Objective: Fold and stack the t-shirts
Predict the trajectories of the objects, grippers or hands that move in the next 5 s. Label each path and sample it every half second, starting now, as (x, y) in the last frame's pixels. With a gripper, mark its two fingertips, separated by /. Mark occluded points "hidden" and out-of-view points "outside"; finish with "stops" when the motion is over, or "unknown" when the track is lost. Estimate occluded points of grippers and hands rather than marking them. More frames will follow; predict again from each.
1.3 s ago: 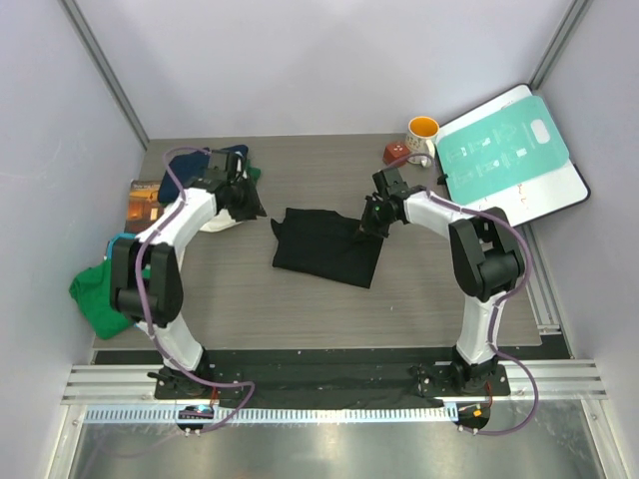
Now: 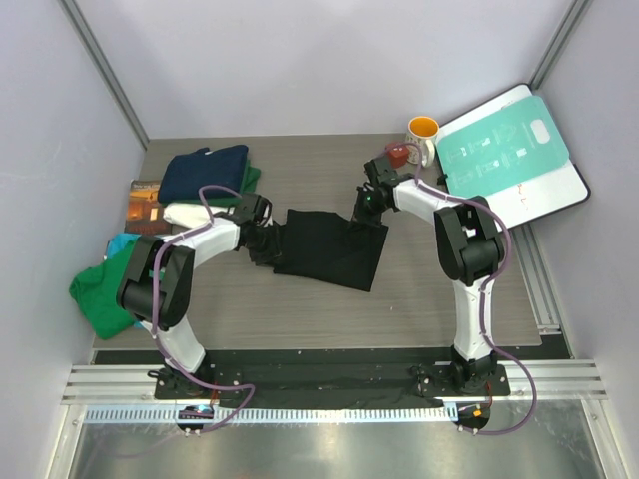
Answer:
black t-shirt: (330, 249) (331, 249) (332, 250) (332, 250) (334, 252) (336, 256) (324, 256) (282, 253) (223, 250) (176, 249) (152, 247)
robot's left gripper: (277, 265)/(283, 264) (252, 274)/(269, 269) (263, 256)/(276, 246) (282, 252)/(290, 241) (307, 248)/(317, 239) (312, 261)/(316, 259) (306, 261)/(308, 260) (251, 248)/(255, 247) (202, 247)/(207, 246) (155, 241)/(160, 240) (123, 240)/(128, 238)
robot's right gripper: (352, 229)/(352, 229) (355, 231)/(355, 231) (356, 231)/(356, 231) (355, 232)/(355, 232) (349, 232)/(349, 232) (348, 232)/(348, 232) (348, 234)/(353, 235) (372, 218)/(377, 220) (370, 233)/(374, 234) (367, 240)/(371, 242) (364, 241)/(368, 242)

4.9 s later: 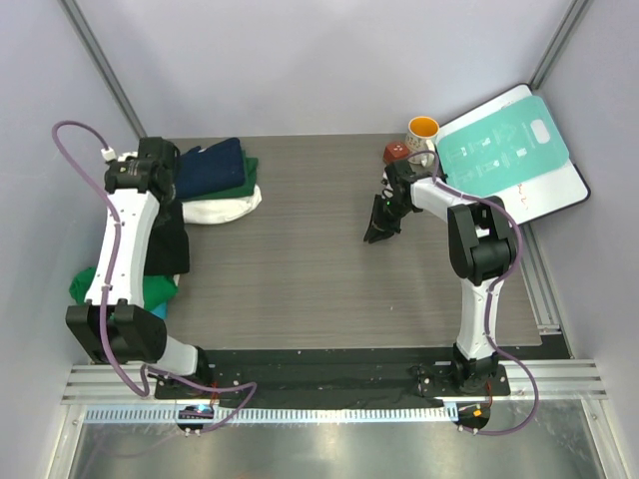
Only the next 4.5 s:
black t-shirt: (160, 242) (132, 259) (124, 264) (124, 263) (122, 264) (116, 281) (117, 288) (118, 294) stops
robot's left gripper: (134, 233)/(139, 231) (109, 266)/(113, 263) (102, 282)/(106, 279) (100, 275)/(105, 273) (88, 275)/(104, 264) (94, 283)/(110, 271) (116, 277)/(131, 268) (142, 264)/(159, 256) (276, 201)/(300, 198) (280, 217)/(303, 214)

